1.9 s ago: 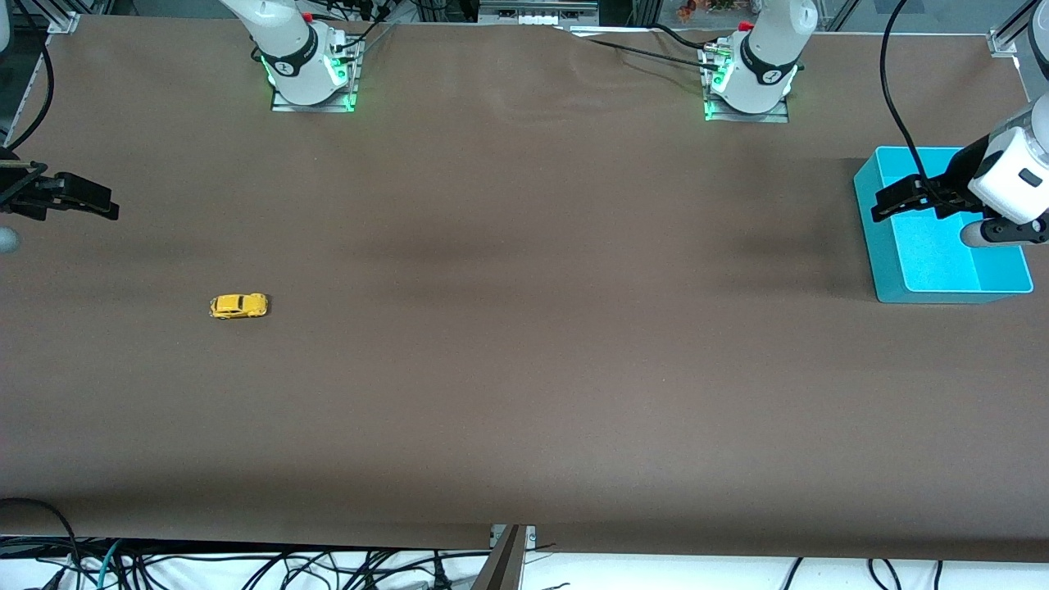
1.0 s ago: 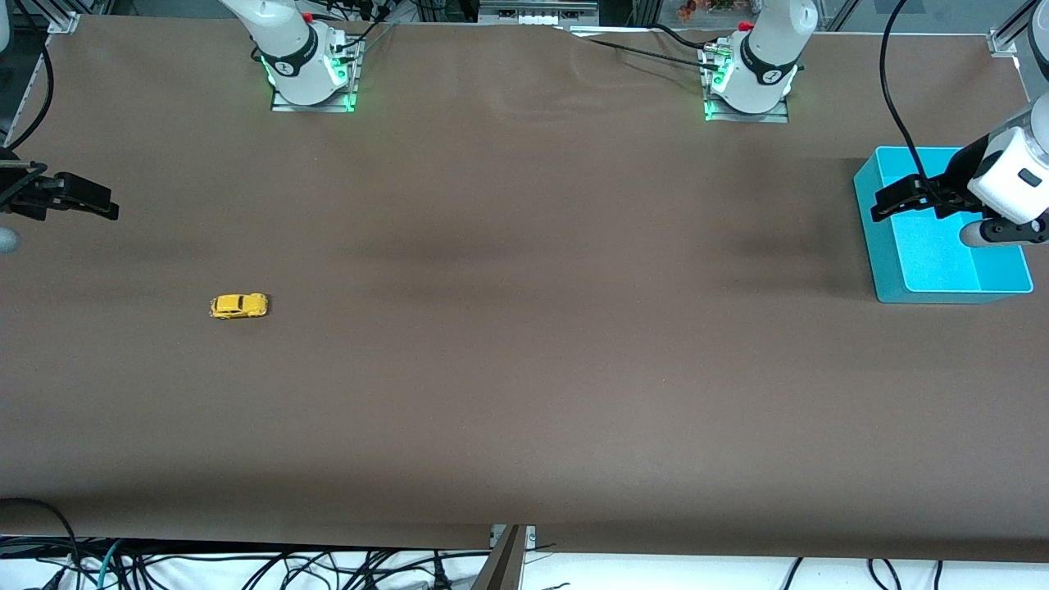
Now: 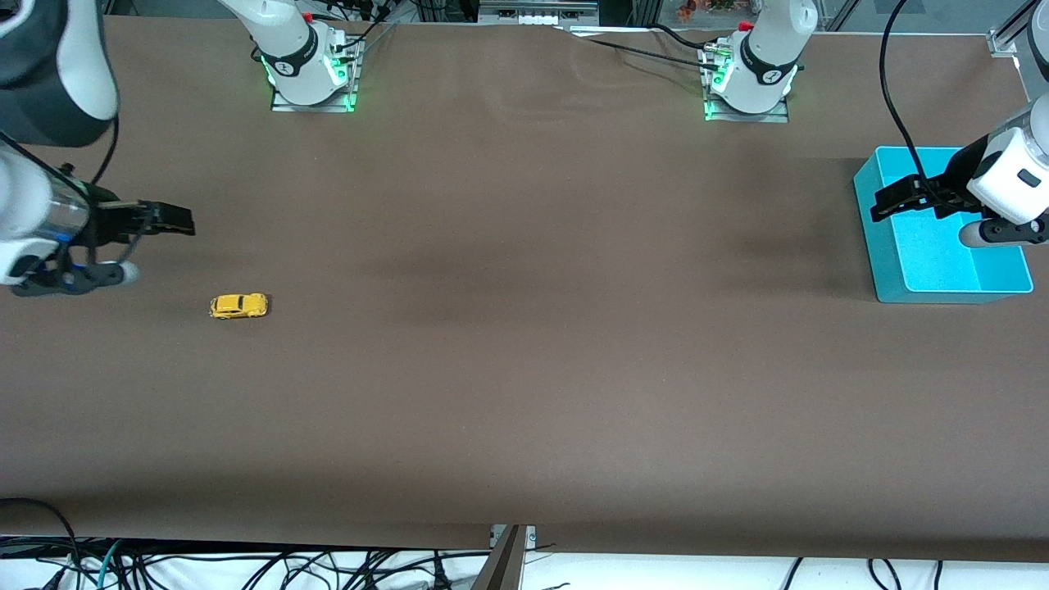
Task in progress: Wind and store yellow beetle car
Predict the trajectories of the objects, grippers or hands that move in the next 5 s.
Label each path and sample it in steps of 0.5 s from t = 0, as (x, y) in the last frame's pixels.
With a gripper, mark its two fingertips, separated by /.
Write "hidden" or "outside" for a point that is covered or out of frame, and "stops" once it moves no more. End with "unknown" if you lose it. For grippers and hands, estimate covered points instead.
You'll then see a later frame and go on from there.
yellow beetle toy car: (239, 305) (239, 305) (239, 305) (239, 305) (239, 305) (239, 305) (239, 305) (245, 305) (255, 305) (243, 305) (210, 304)
robot's right gripper: (129, 237)/(188, 229) (174, 276)/(218, 248) (195, 304)/(219, 262) (215, 309)/(229, 266) (212, 312)/(220, 271) (218, 320)/(224, 281) (223, 320)/(228, 285) (228, 314)/(230, 296) (243, 313)/(246, 295) (232, 313)/(236, 295) (197, 311)/(201, 293)

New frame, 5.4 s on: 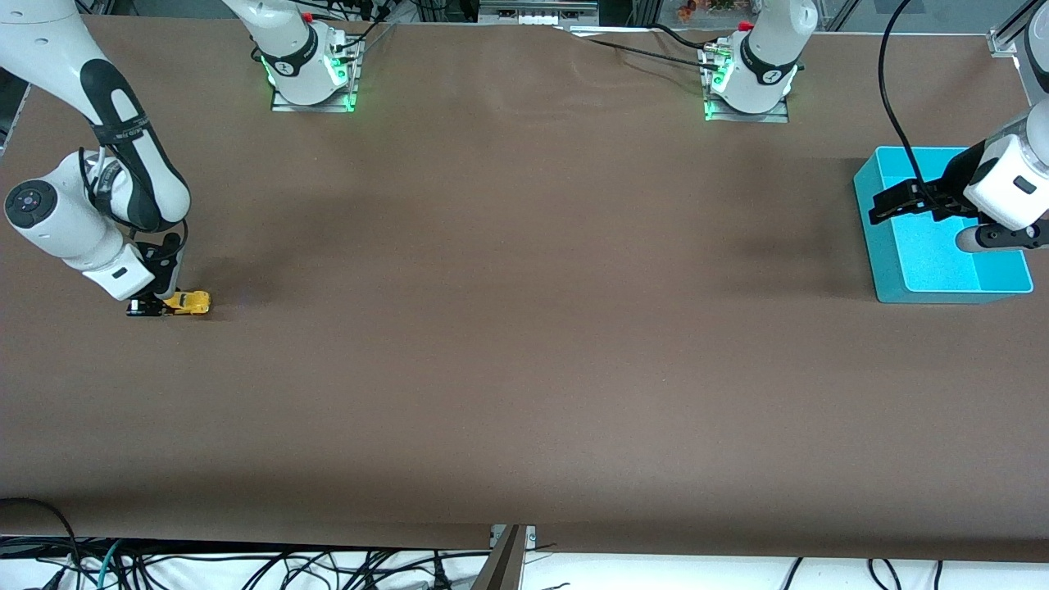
yellow beetle toy car: (182, 303) (185, 303) (237, 301) (394, 296) (572, 289) (689, 284) (746, 282) stops
robot's left gripper: (874, 217)/(931, 214) (873, 218)/(930, 214) (873, 218)/(930, 214) (873, 218)/(930, 214) (873, 218)/(930, 214) (873, 218)/(930, 214) (872, 219)/(929, 215) (856, 233)/(911, 229) (807, 265)/(858, 265) (770, 264)/(814, 267) (751, 264)/(789, 285)
robot's right gripper: (169, 310)/(174, 293) (168, 311)/(172, 293) (162, 326)/(171, 291) (127, 335)/(136, 291) (116, 343)/(134, 297) (114, 341)/(148, 296) (132, 304)/(179, 274) (134, 239)/(191, 228) (119, 233)/(184, 222) (75, 213)/(147, 204) (57, 197)/(128, 193)

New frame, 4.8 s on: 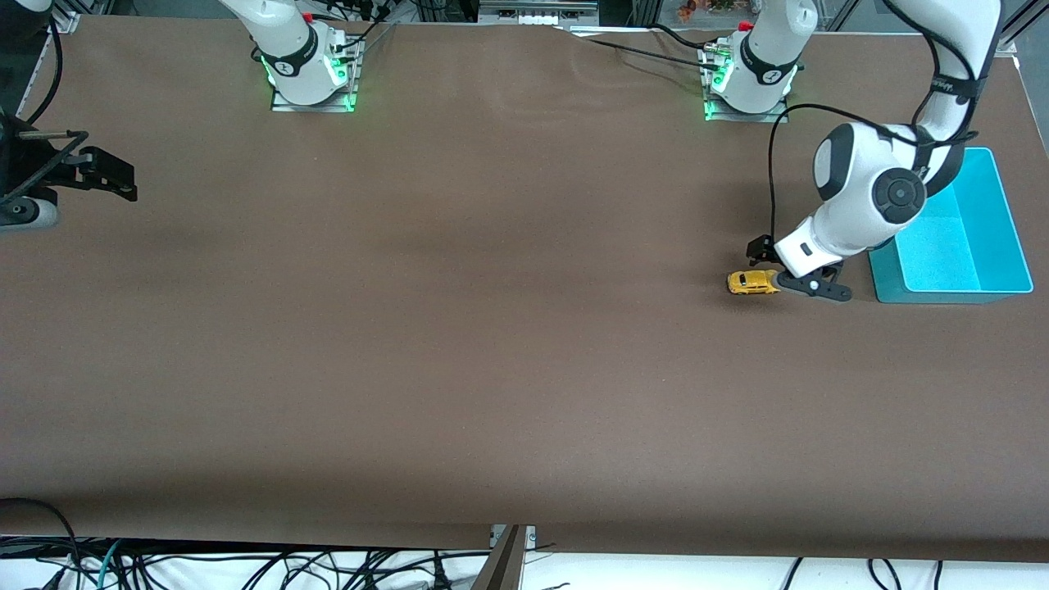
yellow beetle toy car: (754, 282) (754, 282) (757, 284) (761, 288) (781, 282) (846, 249) (918, 217) (929, 193) (912, 191) (902, 197) (902, 197)
robot's left gripper: (753, 261)/(796, 272) (755, 265)/(785, 297) (753, 266)/(767, 305) (750, 278)/(758, 303) (778, 272)/(782, 292) (843, 239)/(849, 260) (918, 208)/(922, 229) (929, 183)/(932, 203) (909, 183)/(914, 202) (902, 177)/(910, 208) (927, 183)/(941, 221)

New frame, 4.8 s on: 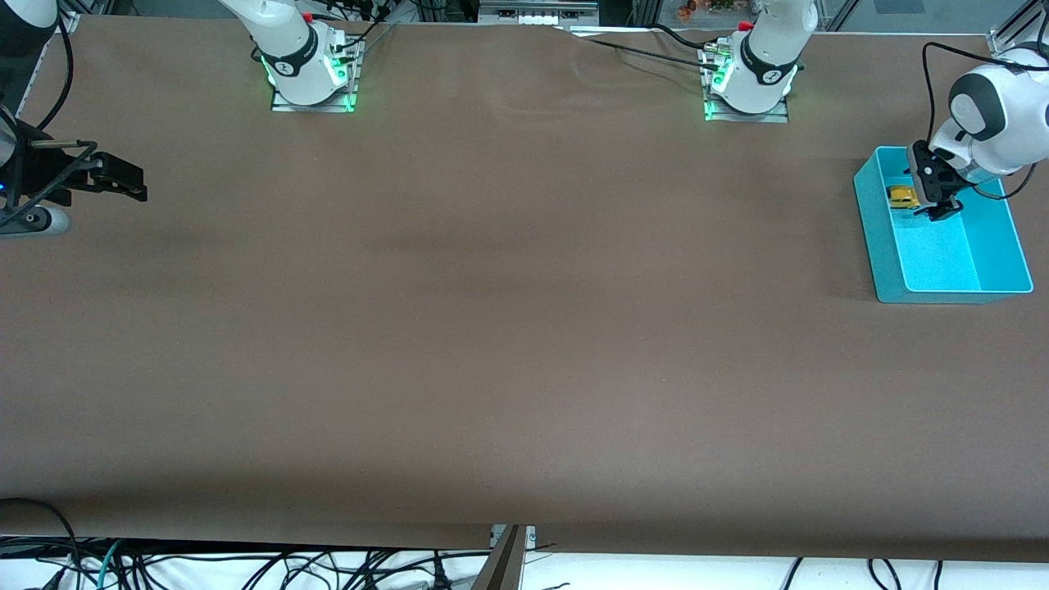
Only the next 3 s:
robot's left gripper: (908, 175)/(919, 213) (953, 187)/(971, 228) (952, 201)/(992, 241) (909, 207)/(968, 235) (844, 201)/(911, 208) (851, 219)/(917, 218) (836, 219)/(900, 216)

